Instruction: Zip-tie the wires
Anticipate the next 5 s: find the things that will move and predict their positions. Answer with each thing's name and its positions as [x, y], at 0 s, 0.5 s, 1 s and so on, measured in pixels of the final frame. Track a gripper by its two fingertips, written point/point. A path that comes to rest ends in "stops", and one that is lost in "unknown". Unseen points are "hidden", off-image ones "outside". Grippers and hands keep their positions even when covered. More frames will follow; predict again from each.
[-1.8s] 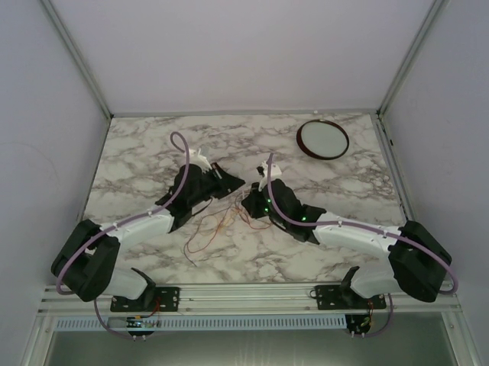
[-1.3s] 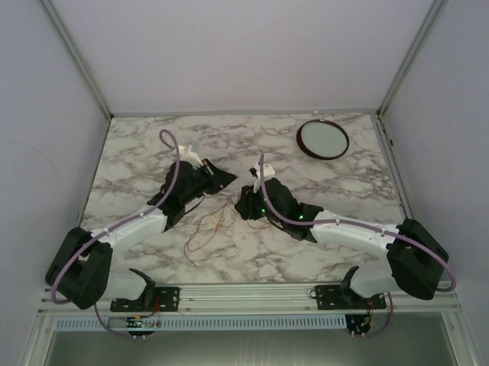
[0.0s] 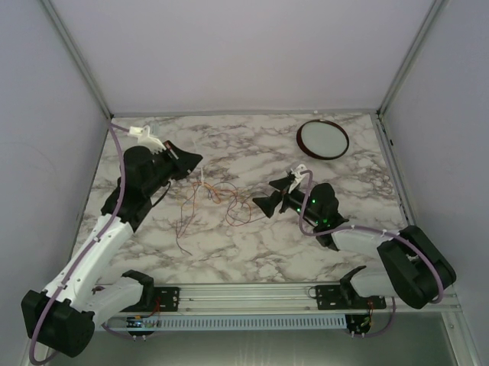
robot's left gripper: [200, 156]/[200, 155] [200, 157]/[201, 157] [203, 165]/[203, 165] [203, 164]/[203, 164] [200, 164]/[200, 164] [198, 164]/[198, 164] [194, 165]/[195, 165] stops
robot's right gripper: [253, 198]/[268, 182] [231, 204]/[236, 189] [210, 194]/[216, 172] [204, 196]/[206, 186] [209, 192]/[209, 192] [219, 191]/[219, 191] [224, 187]/[224, 187] [225, 186]/[226, 186] [224, 191]/[226, 185] [229, 190]/[233, 177] [226, 195]/[227, 190]

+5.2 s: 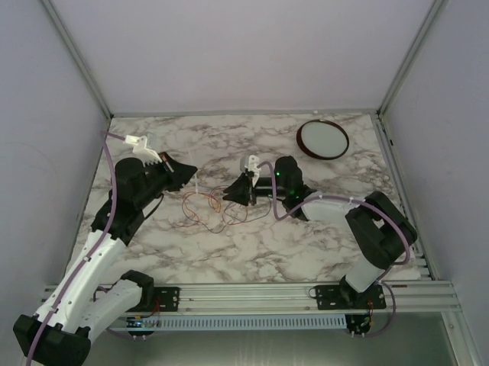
white zip tie: [195, 175] [195, 175] [195, 175] [195, 175] [194, 175] [193, 175] [193, 176] [190, 176] [185, 169] stops
robot's left gripper: [195, 167]/[195, 167] [195, 167]/[196, 167] [196, 167]/[196, 167] [195, 168]/[195, 168] [193, 167]/[193, 167] [193, 167]/[193, 167] [193, 171]/[193, 171] [190, 169]/[190, 169] [184, 161]/[184, 161] [186, 162]/[187, 162] [189, 163]/[189, 163]
robot's right gripper: [222, 197]/[222, 193] [217, 202]/[217, 199] [216, 201]/[216, 201] [233, 195]/[233, 195] [243, 194]/[243, 194] [235, 188]/[235, 187] [217, 169]/[217, 168] [225, 171]/[225, 171] [239, 200]/[240, 197] [230, 183]/[234, 173] [225, 191]/[228, 180]

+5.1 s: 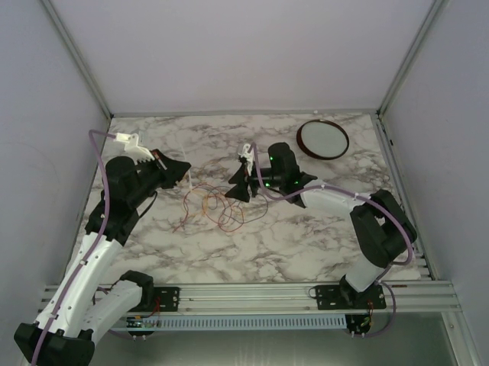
robot's right gripper: [224, 195]/[227, 183] [214, 202]/[216, 190] [212, 197]/[212, 197] [218, 176]/[218, 176] [223, 166]/[224, 165] [229, 161]/[229, 161] [228, 184]/[228, 184] [223, 197]/[223, 197] [223, 199]/[223, 199] [231, 188]/[231, 188] [233, 187]/[234, 184]

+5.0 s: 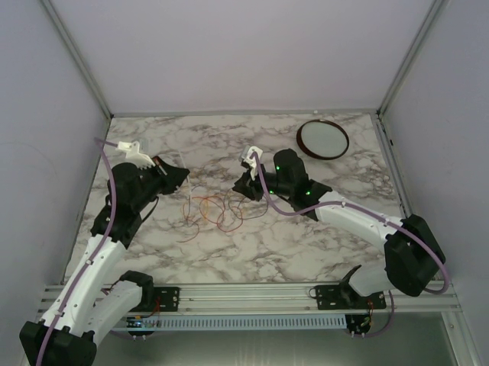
robot's right gripper: [233, 188]/[234, 184] [227, 187]/[229, 182] [216, 211]/[216, 207] [218, 233]/[218, 229] [209, 223]/[210, 217] [205, 214]/[206, 206] [202, 211]/[204, 205] [205, 211]/[207, 206] [208, 209]/[208, 209] [220, 203]/[220, 203] [246, 196]/[246, 196]

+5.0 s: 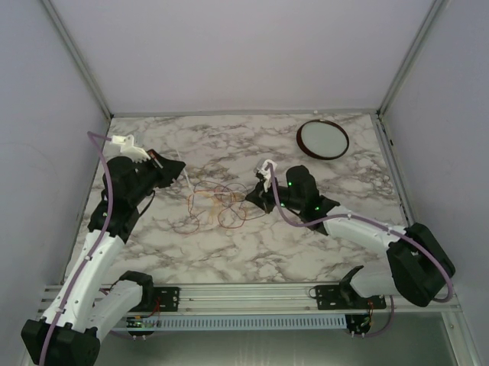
robot's right gripper: [246, 197]/[246, 197] [257, 191]/[257, 191] [257, 190]/[257, 189] [260, 192]/[260, 191] [251, 190]/[257, 182] [210, 193]/[211, 185] [190, 190]/[191, 182] [199, 196]/[201, 188] [188, 222]/[189, 213] [188, 218]/[188, 209] [190, 213]/[190, 202]

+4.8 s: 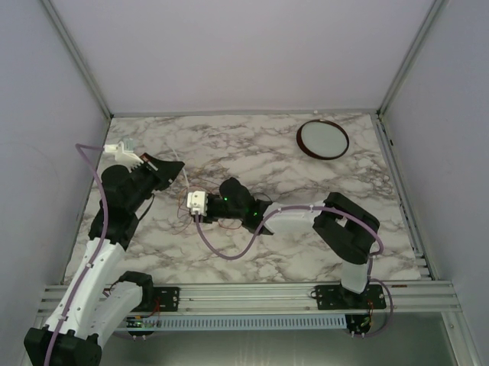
white zip tie: [183, 169] [185, 170] [186, 171] [188, 171] [191, 173] [195, 175] [196, 175] [196, 173] stops
robot's left gripper: [182, 162]/[182, 162] [184, 163]/[184, 162] [185, 163]/[185, 163] [187, 163]/[187, 163] [188, 161]/[188, 161] [189, 150]/[189, 150] [188, 149]/[188, 149] [189, 149]/[189, 149] [193, 157]/[193, 157] stops
robot's right gripper: [189, 214]/[189, 203] [190, 211]/[191, 200] [191, 209]/[191, 201] [189, 211]/[189, 203] [191, 218]/[191, 217] [199, 226]/[199, 226] [209, 233]/[209, 220] [231, 226]/[234, 210] [210, 166]/[217, 153] [200, 170]/[205, 162] [197, 178]/[200, 173]

